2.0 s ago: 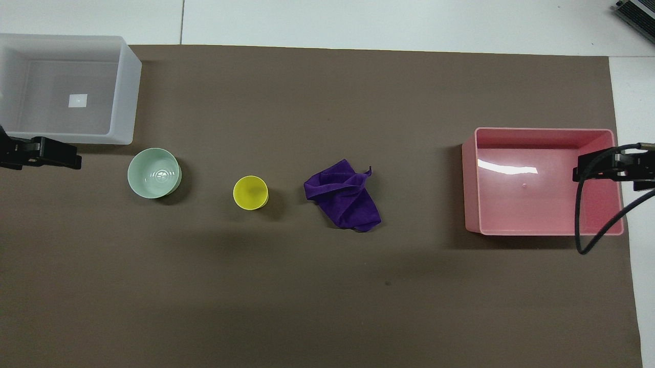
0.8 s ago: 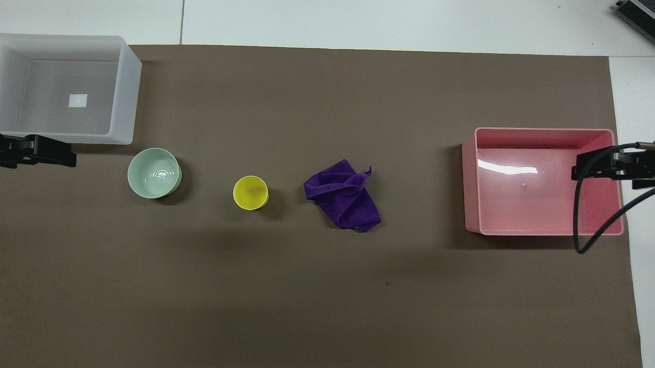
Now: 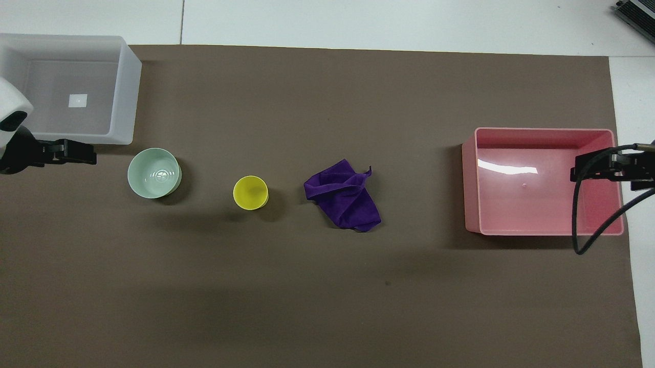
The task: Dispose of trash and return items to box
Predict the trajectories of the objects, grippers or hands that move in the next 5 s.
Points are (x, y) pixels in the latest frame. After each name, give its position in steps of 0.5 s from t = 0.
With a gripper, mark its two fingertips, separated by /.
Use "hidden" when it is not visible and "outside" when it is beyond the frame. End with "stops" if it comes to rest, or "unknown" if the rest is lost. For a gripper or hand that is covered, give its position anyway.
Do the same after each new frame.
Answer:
pale green bowl: (155, 173) (155, 173) (155, 173) (155, 173) (155, 173) (157, 174) (137, 158) (110, 121) (81, 83) (76, 81) (79, 87)
robot's left gripper: (91, 157)/(42, 160) (111, 159)/(68, 163) (130, 165)/(90, 170) (144, 172)/(106, 177) (154, 178)/(121, 182) (141, 179)/(138, 179) (115, 161)/(113, 161) (86, 126)/(85, 126) (56, 89)/(55, 89) (53, 87)/(51, 87) (56, 93)/(54, 93)
robot's right gripper: (632, 184)/(575, 175) (632, 185)/(575, 176) (631, 185)/(574, 177) (626, 182)/(570, 174) (625, 184)/(569, 175) (624, 184)/(568, 176) (624, 183)/(568, 175) (573, 172)/(520, 165) (501, 157)/(454, 154) (429, 161)/(388, 161) (391, 177)/(353, 180)

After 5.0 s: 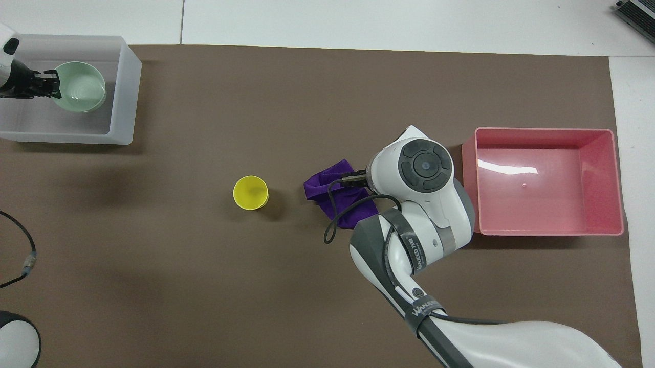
yellow cup: (251, 192) (251, 192) (251, 192) (251, 192) (251, 192) (251, 192) (251, 192) (250, 190) (233, 175) (170, 143) (99, 105)
purple cloth: (344, 196) (344, 196) (344, 196) (344, 196) (347, 195) (363, 196) (381, 193) (428, 186) (498, 182) (564, 176) (557, 175)
robot's left gripper: (56, 93)/(54, 93) (62, 96)/(56, 98) (67, 77)/(31, 85) (88, 90)/(44, 94) (159, 125)/(116, 126) (225, 157)/(187, 153) (251, 187)/(215, 180) (241, 184)/(233, 183) (225, 174)/(224, 174) (149, 139)/(147, 139) (71, 102)/(69, 103)
robot's right gripper: (391, 177)/(353, 180) (378, 183)/(342, 186) (370, 189)/(335, 191) (356, 196)/(341, 196) (358, 196)/(357, 195) (384, 181)/(383, 181) (403, 172)/(402, 172) (452, 173)/(450, 172) (542, 169)/(540, 169) (616, 166)/(614, 165) (614, 163)/(612, 163)

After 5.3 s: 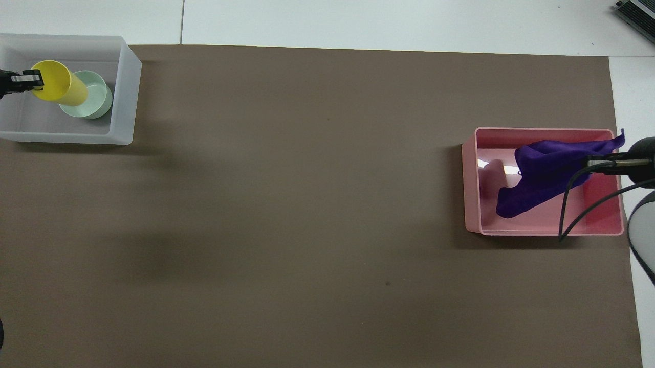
yellow cup: (58, 83) (63, 73) (70, 77) (78, 87) stops
purple cloth: (553, 175) (531, 183) (522, 187) (516, 187) stops
robot's left gripper: (35, 82)/(33, 82) (38, 67)/(36, 67) (47, 77)/(46, 77) (62, 89)/(61, 89) (72, 91)/(56, 93) (63, 83)/(19, 85) (91, 126)/(44, 122) (116, 160)/(66, 155) (91, 152)/(37, 147) (90, 161)/(36, 157) (87, 163)/(32, 159)
robot's right gripper: (586, 165)/(585, 165) (555, 181)/(553, 181) (534, 189)/(533, 188) (528, 187)/(522, 187) (556, 172)/(521, 168) (549, 176)/(507, 169) (582, 178)/(532, 170) (630, 183)/(572, 179) (642, 179)/(585, 178) (634, 174)/(577, 173) (632, 175)/(576, 173)

